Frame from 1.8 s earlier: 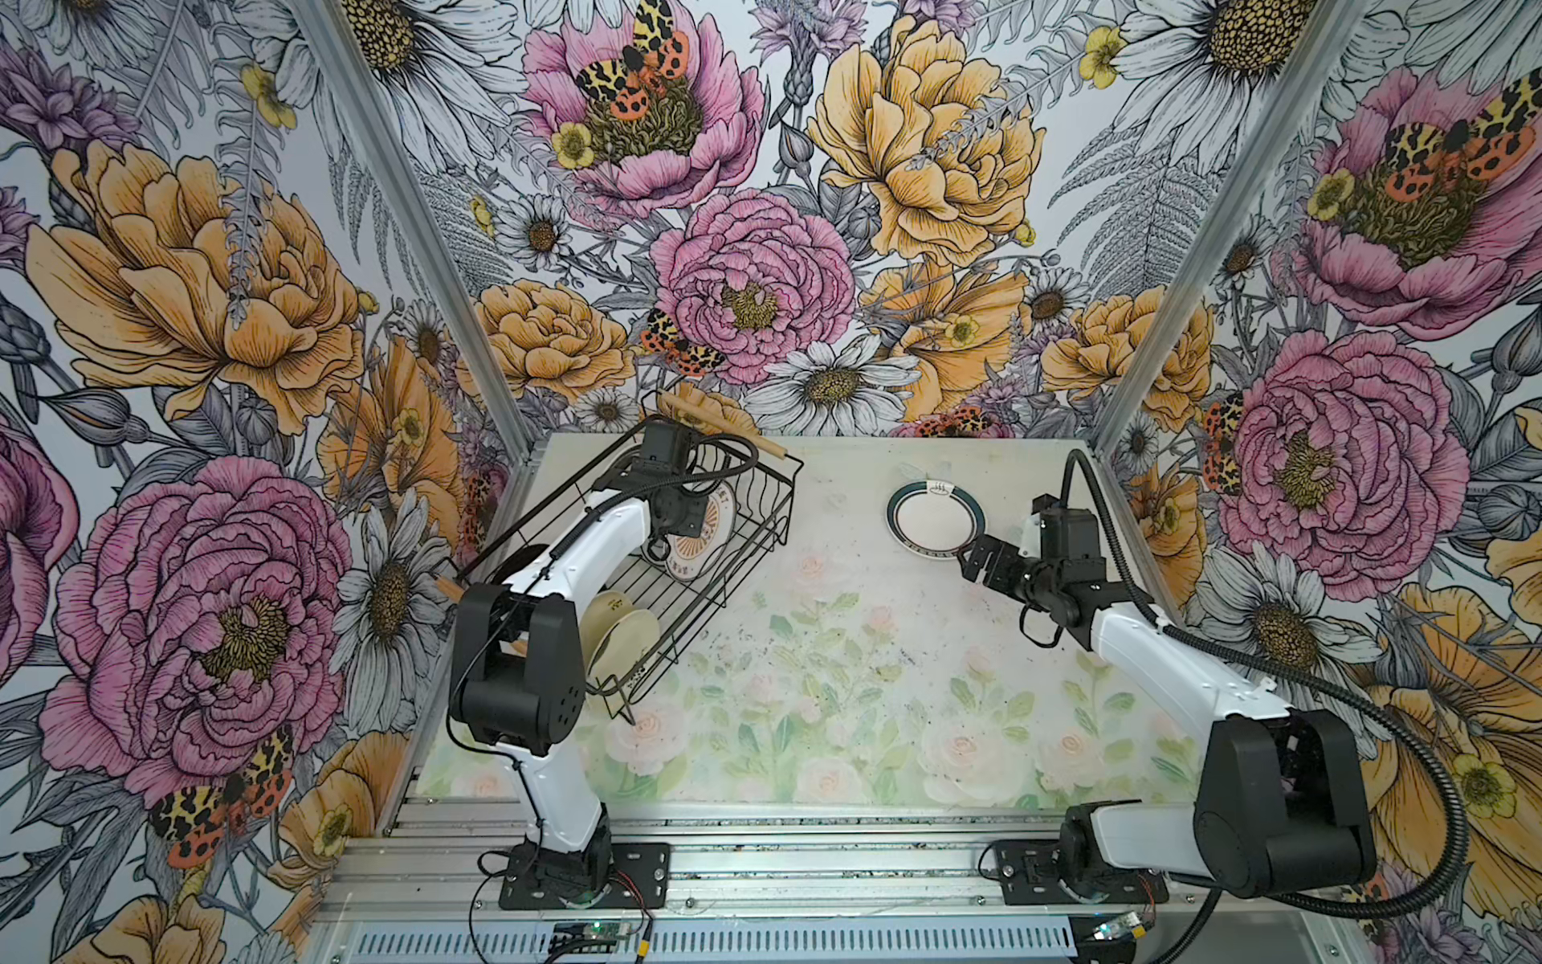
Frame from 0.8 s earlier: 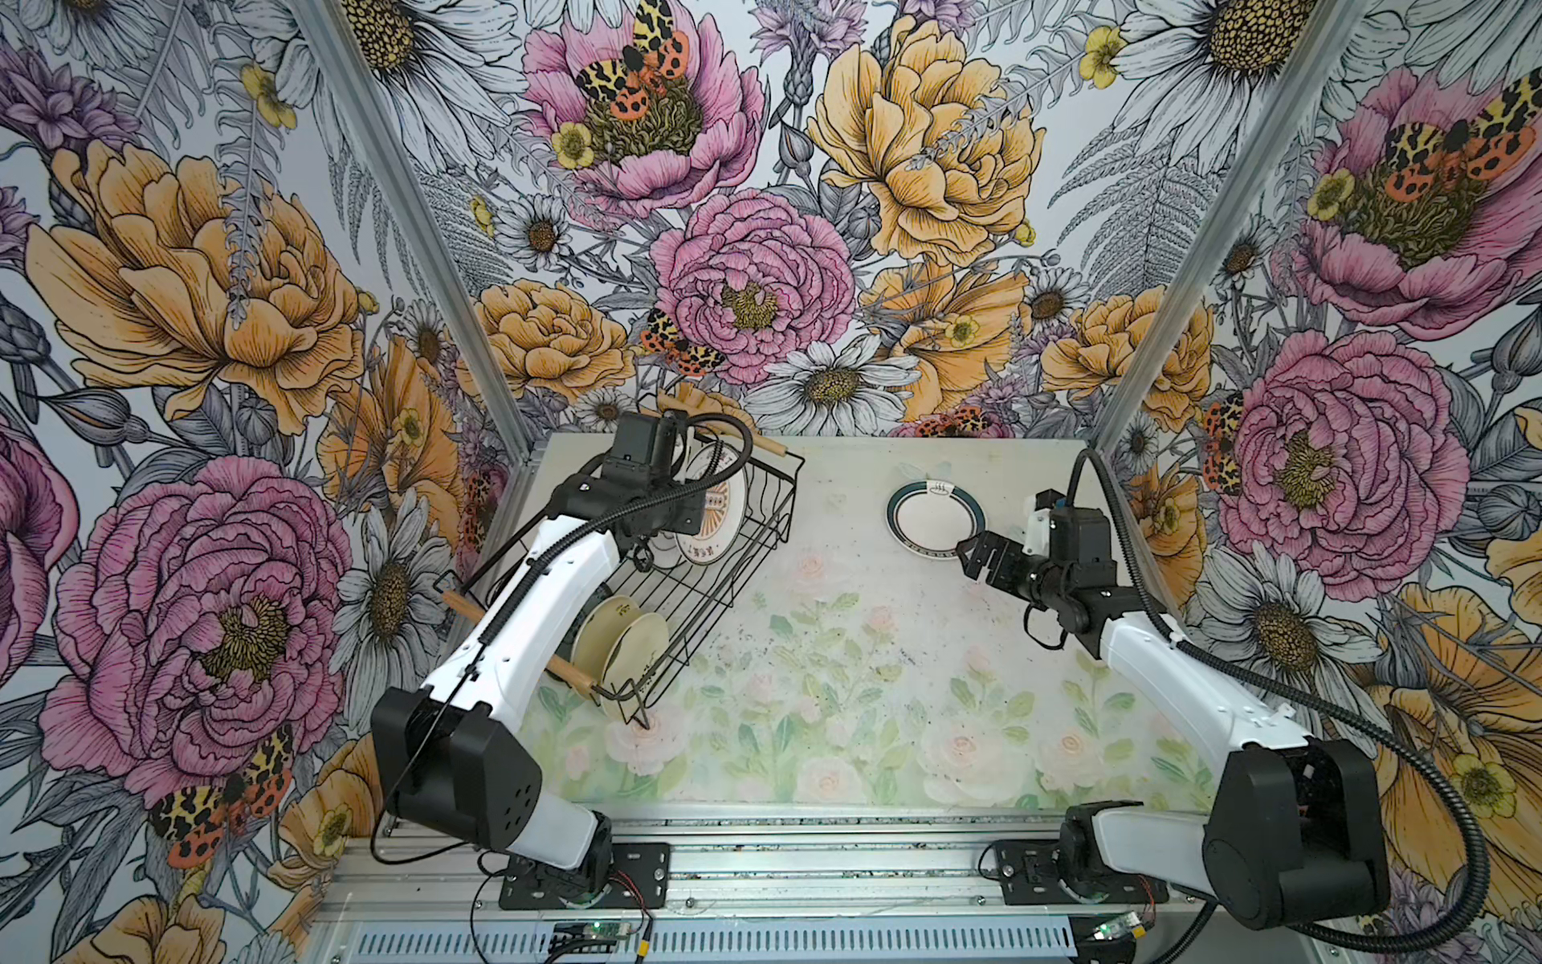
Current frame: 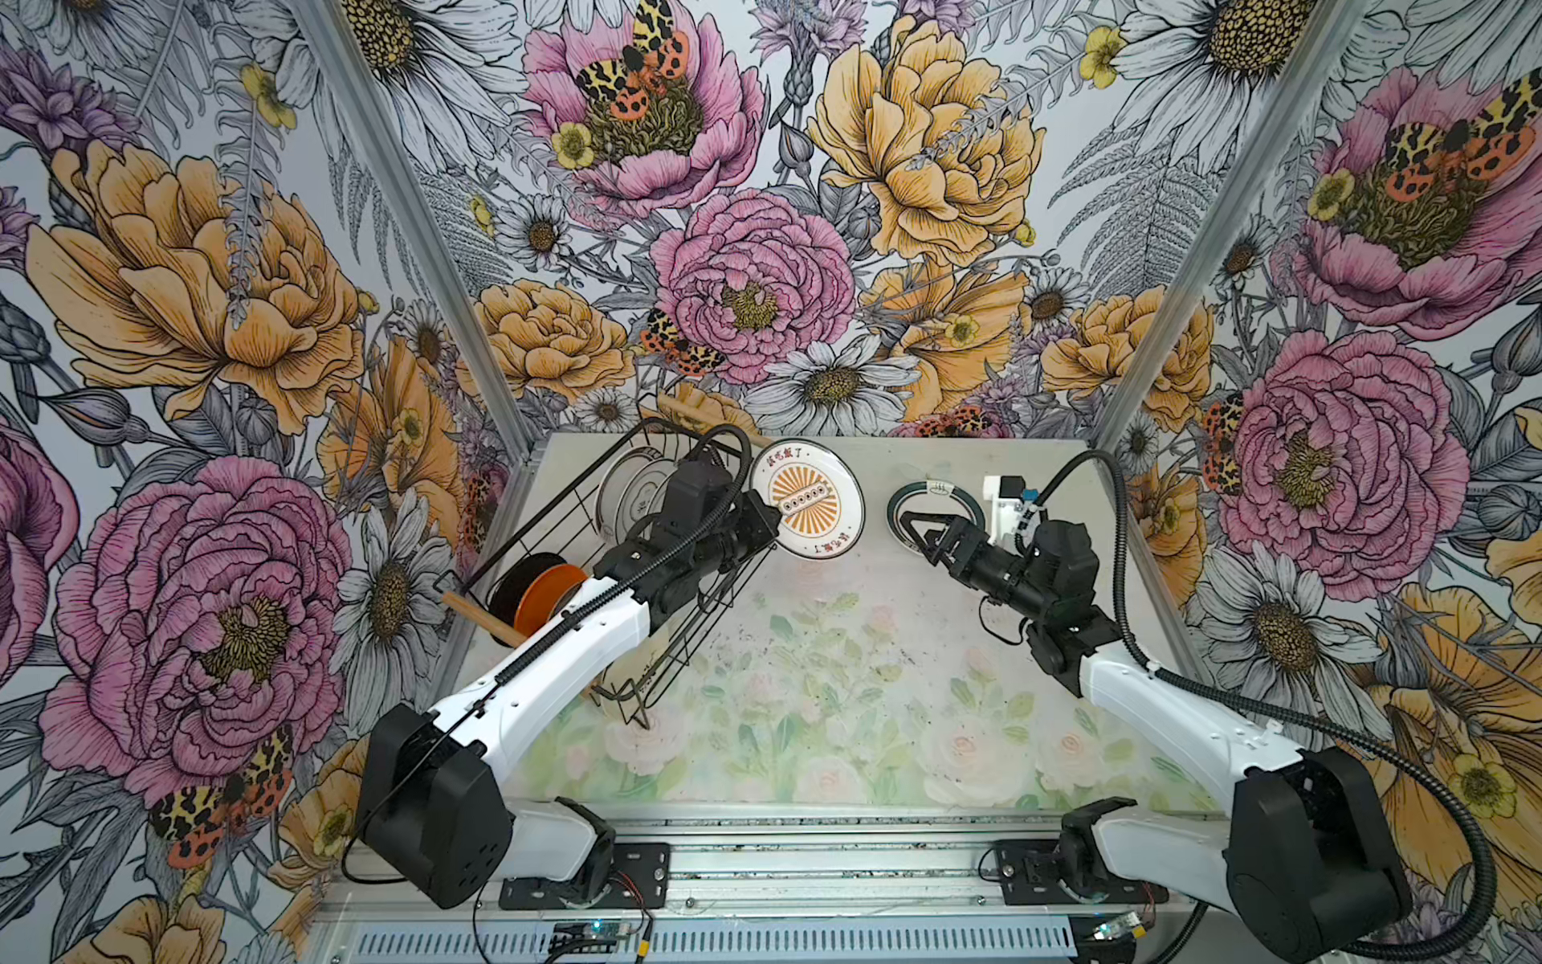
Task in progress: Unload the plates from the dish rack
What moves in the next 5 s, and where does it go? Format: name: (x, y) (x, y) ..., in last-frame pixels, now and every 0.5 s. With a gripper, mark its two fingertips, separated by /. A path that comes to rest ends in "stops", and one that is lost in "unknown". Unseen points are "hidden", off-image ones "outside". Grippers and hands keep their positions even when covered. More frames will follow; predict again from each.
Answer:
white plate with orange sunburst: (807, 499) (819, 492) (831, 484) (838, 484) (836, 487) (923, 475) (988, 477) (954, 506) (937, 492) (939, 499) (942, 507)
robot's left gripper: (776, 515)/(779, 513) (791, 497)/(794, 494) (800, 506)/(802, 503) (809, 507)/(811, 503) (811, 520)/(827, 504) (739, 525)/(773, 505) (651, 534)/(704, 507) (638, 516)/(696, 494) (627, 512)/(688, 488) (629, 497)/(694, 482) (628, 495)/(693, 480)
robot's right gripper: (904, 516)/(926, 534) (862, 516)/(881, 531) (851, 504)/(858, 514) (855, 501)/(858, 506) (858, 503)/(858, 504) (923, 467)/(926, 467) (1007, 493)/(1011, 494) (970, 519)/(972, 521) (955, 504)/(956, 506) (958, 509)/(959, 511) (956, 517)/(958, 520)

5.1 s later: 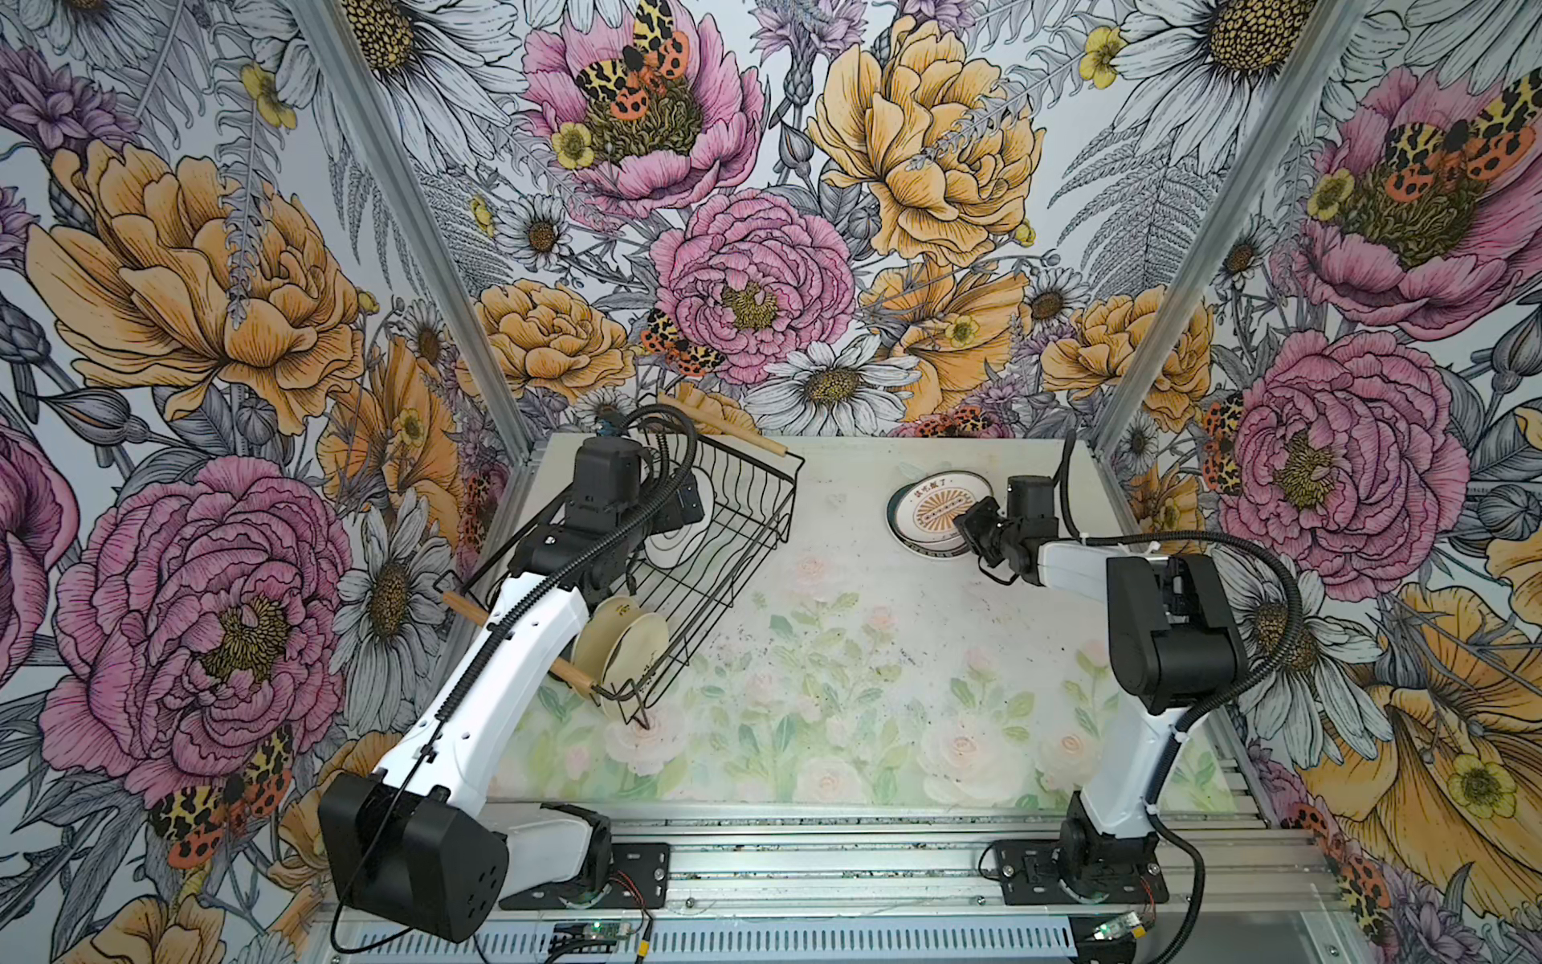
robot's right gripper: (956, 517)/(959, 522) (954, 508)/(967, 527) (957, 514)/(976, 533) (953, 521)/(976, 539) (947, 522)/(972, 541) (944, 521)/(974, 541) (948, 523)/(980, 544) (950, 525)/(985, 547) (957, 529)/(993, 550) (966, 509)/(1016, 537) (974, 505)/(1027, 534)

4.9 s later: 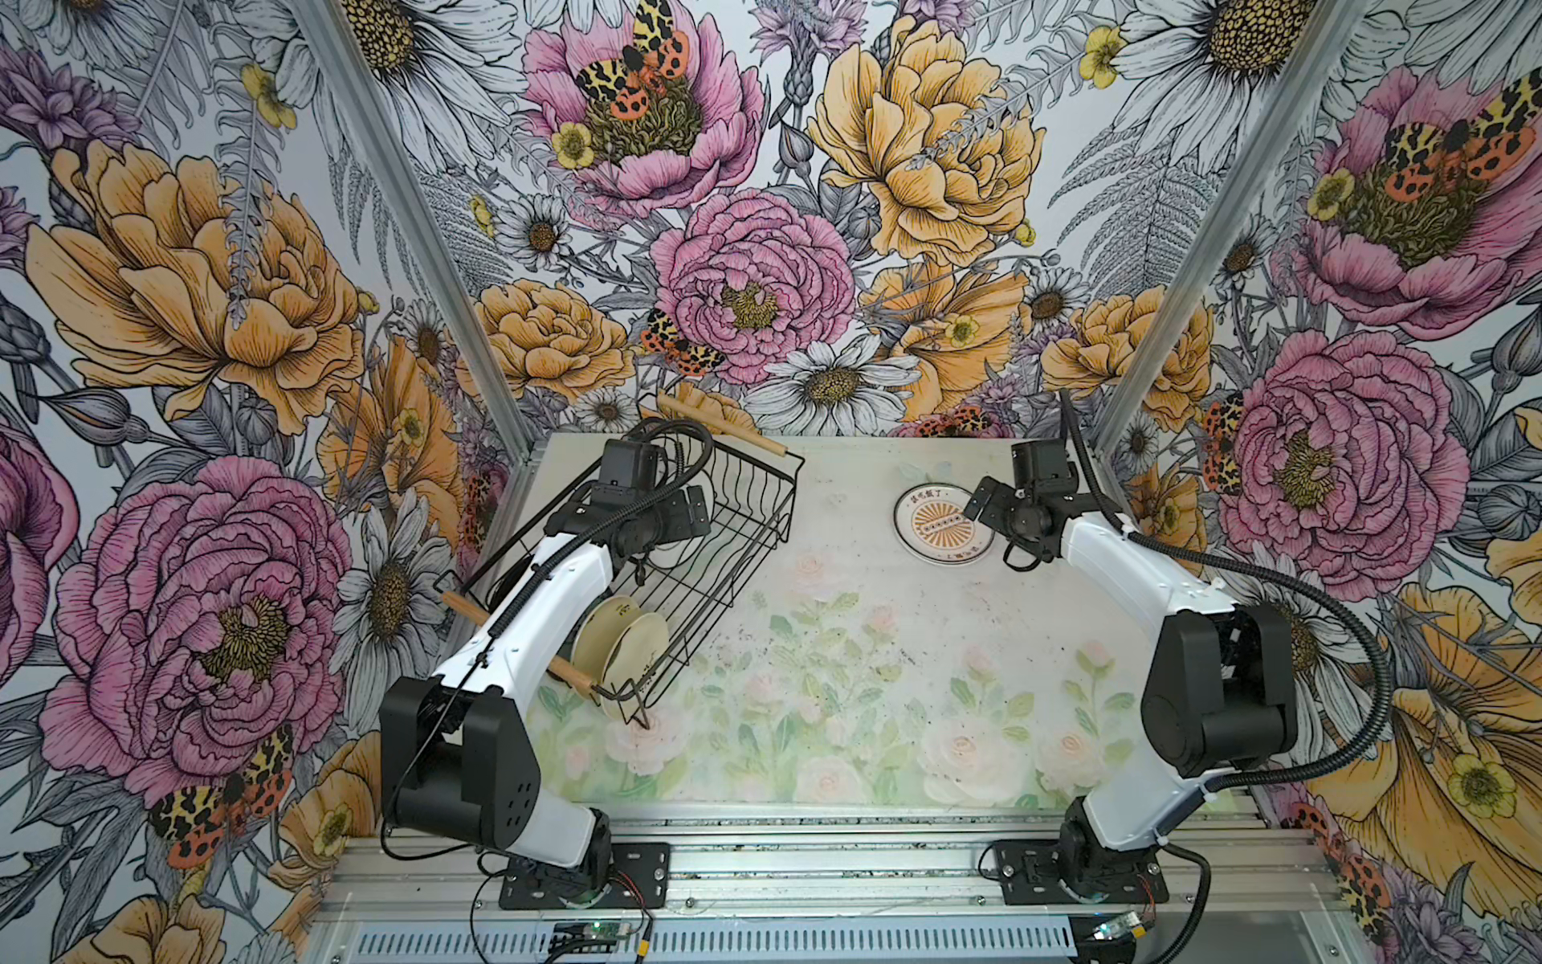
white plate with black characters: (672, 516) (672, 516) (672, 516) (672, 516) (672, 516) (672, 514) (671, 510) (670, 486) (680, 468) (710, 498) (731, 523)
robot's left gripper: (643, 522)/(703, 509) (638, 512)/(698, 511) (646, 511)/(695, 519) (648, 494)/(679, 501) (656, 509)/(672, 513) (662, 511)/(667, 512) (663, 511)/(668, 512) (658, 489)/(663, 490) (636, 433)/(642, 431) (688, 546)/(692, 543) (720, 551)/(723, 548)
robot's right gripper: (975, 504)/(1028, 534) (968, 513)/(1022, 538) (967, 522)/(1022, 544) (973, 530)/(1028, 550) (977, 530)/(1033, 551) (981, 537)/(1037, 558) (982, 536)/(1039, 557) (981, 536)/(1037, 557) (1000, 510)/(1057, 534) (946, 518)/(980, 543) (826, 557)/(849, 565)

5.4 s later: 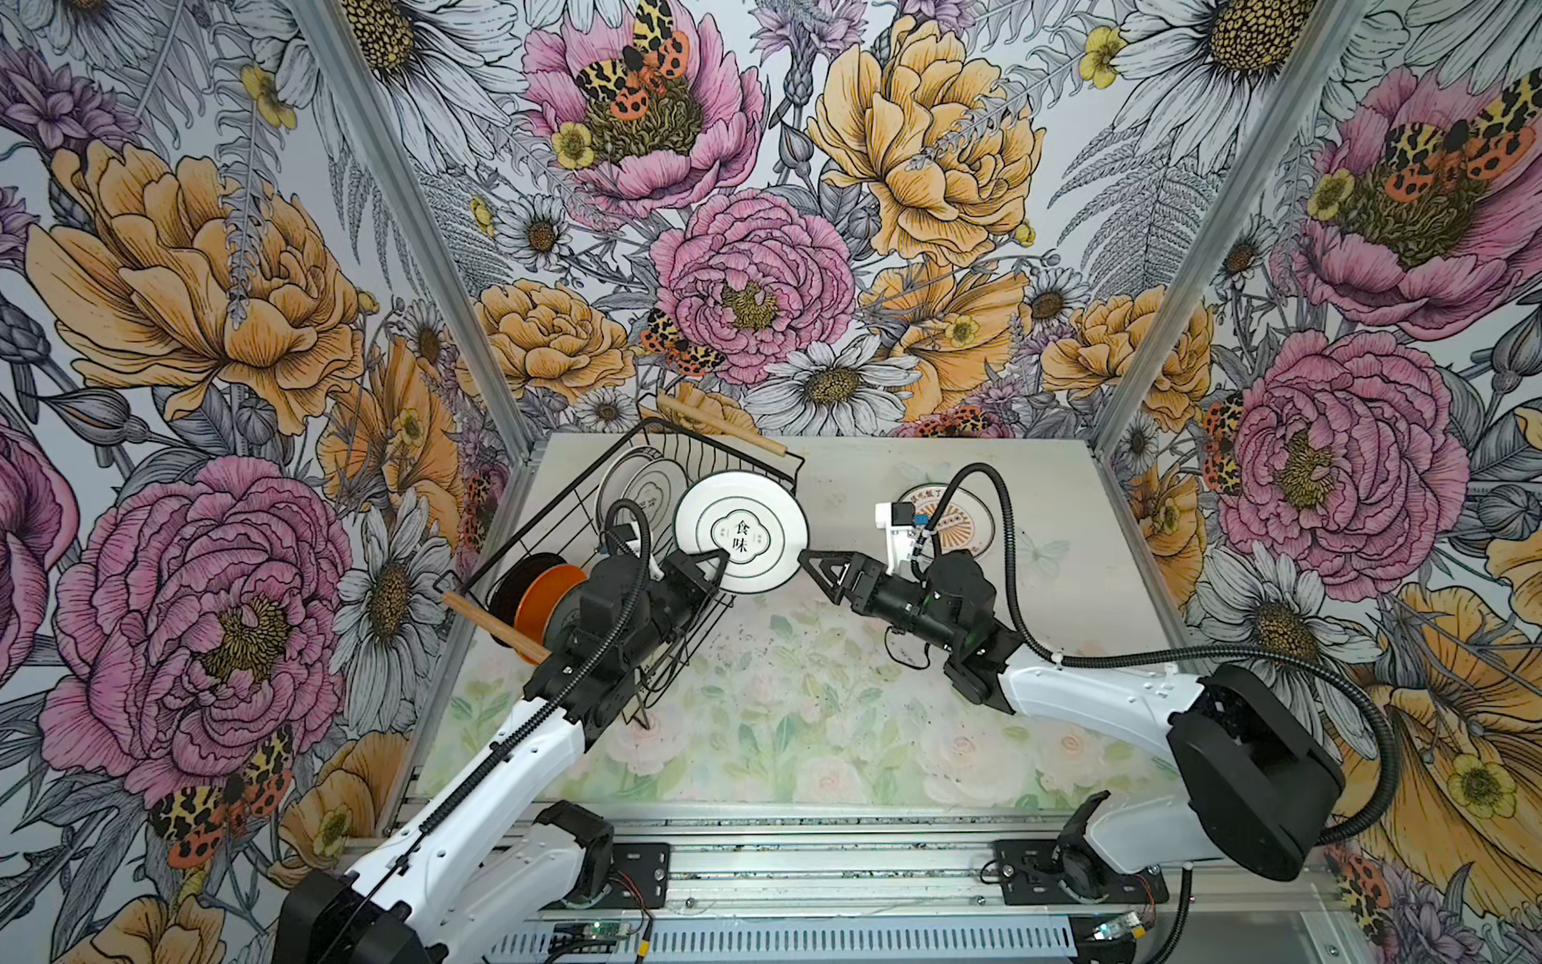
white plate with black characters: (740, 530) (749, 528) (759, 521) (774, 496) (831, 460) (935, 447) (975, 482) (957, 511) stops
robot's left gripper: (724, 557)/(726, 554) (734, 556)/(736, 553) (743, 550)/(745, 547) (741, 562)/(758, 538) (665, 532)/(704, 499) (598, 516)/(658, 485) (592, 491)/(656, 469) (596, 486)/(661, 474) (576, 484)/(642, 465) (583, 491)/(648, 472) (590, 491)/(655, 473)
robot's right gripper: (803, 554)/(823, 562) (784, 540)/(792, 545) (785, 540)/(788, 543) (785, 544)/(785, 545) (858, 451)/(860, 451) (984, 449)/(988, 449) (995, 500)/(998, 502) (978, 523)/(980, 526) (971, 518)/(977, 527) (962, 515)/(975, 532) (954, 515)/(981, 539)

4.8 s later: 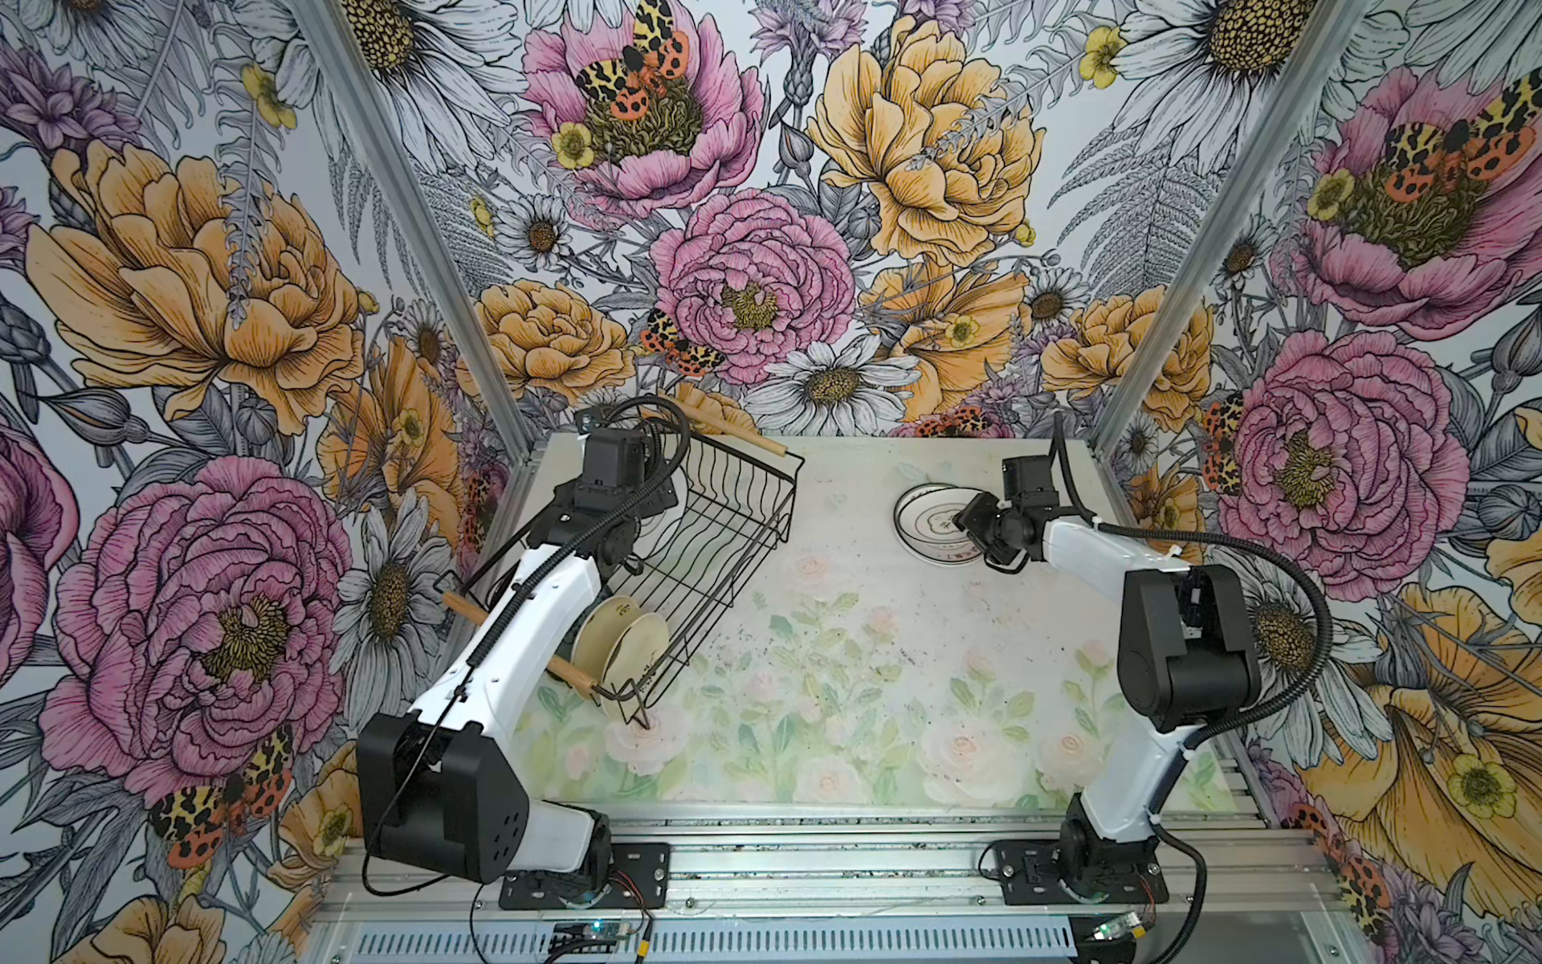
robot's left gripper: (587, 491)/(652, 472) (593, 493)/(658, 475) (597, 493)/(662, 475) (597, 494)/(662, 477) (599, 494)/(664, 478) (595, 497)/(659, 481) (591, 508)/(653, 500) (603, 499)/(656, 499) (618, 498)/(655, 502) (628, 501)/(646, 503) (632, 503)/(639, 505)
robot's right gripper: (957, 518)/(977, 538) (950, 525)/(979, 547) (950, 523)/(983, 543) (947, 528)/(986, 549) (945, 531)/(986, 552) (940, 527)/(991, 549) (944, 518)/(996, 539) (963, 513)/(1017, 533) stops

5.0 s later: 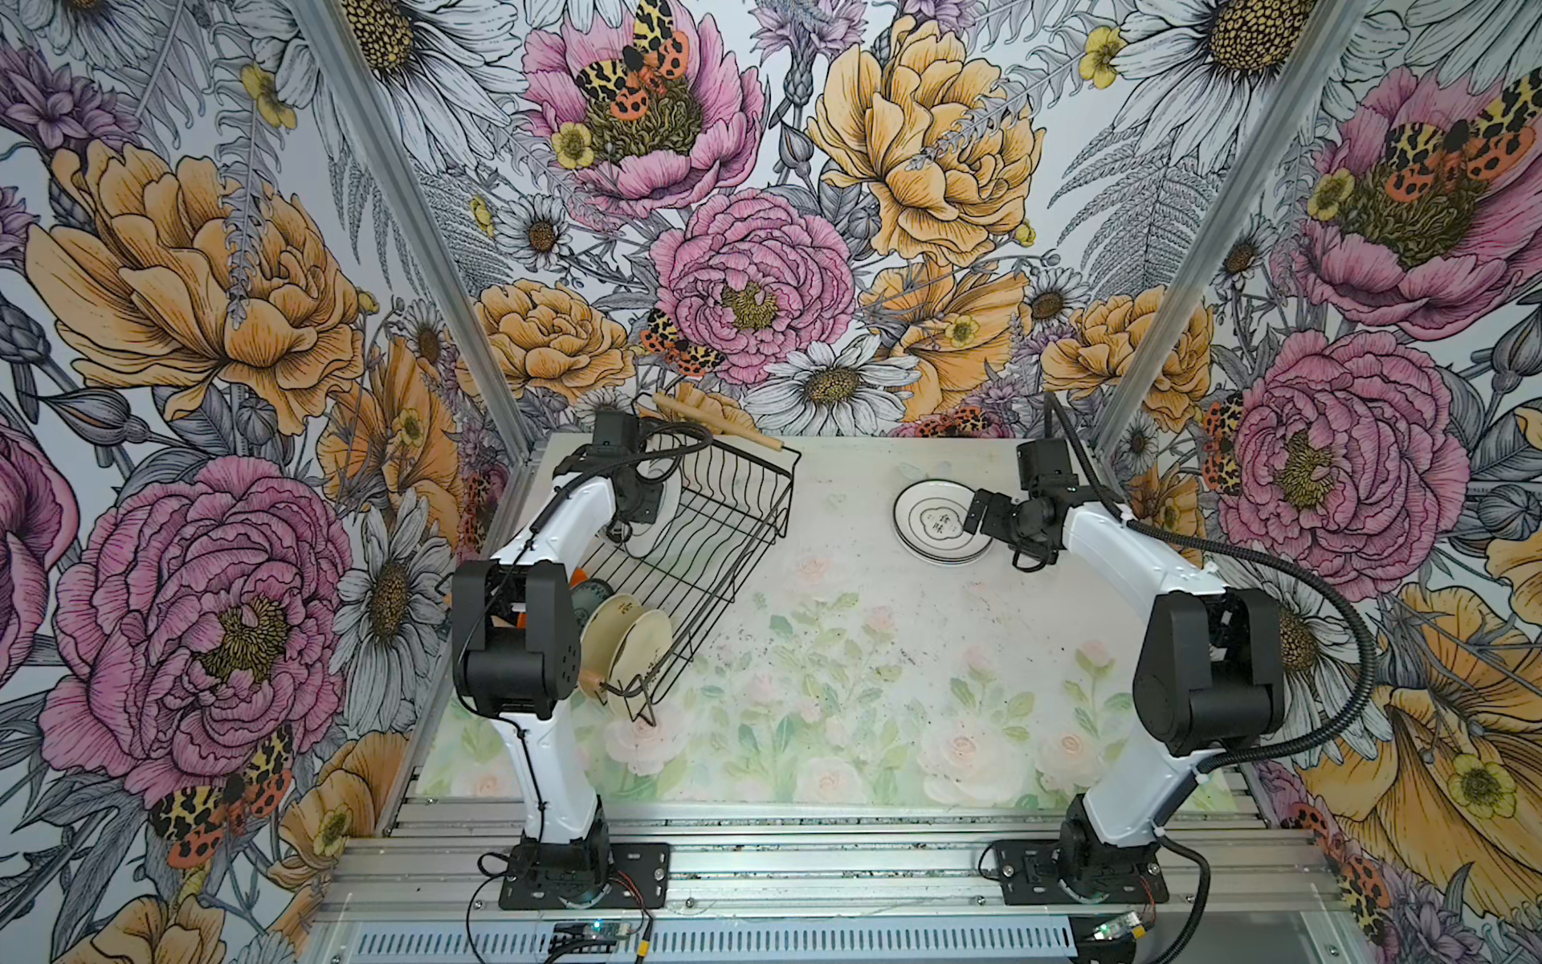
white plate with black characters: (643, 504) (637, 496) (655, 501) (678, 511) (708, 506) (754, 506) (770, 504) (783, 502) (789, 498) (800, 486) (855, 412)
robot's left gripper: (632, 503)/(639, 505) (627, 496)/(632, 497) (638, 435)/(645, 437) (646, 483)/(652, 480) (695, 531)/(699, 527) (740, 531)/(743, 527) (759, 527)/(762, 523) (772, 525)/(775, 520) (781, 521)/(785, 514) (774, 533)/(793, 507) (665, 503)/(708, 466)
robot's right gripper: (971, 521)/(1025, 542) (971, 520)/(1026, 542) (982, 517)/(1038, 539) (990, 543)/(1045, 567) (934, 550)/(966, 577) (865, 526)/(879, 543) (818, 517)/(827, 530) (810, 513)/(815, 522) (813, 510)/(814, 514) (820, 502)/(821, 503) (919, 413)/(922, 413)

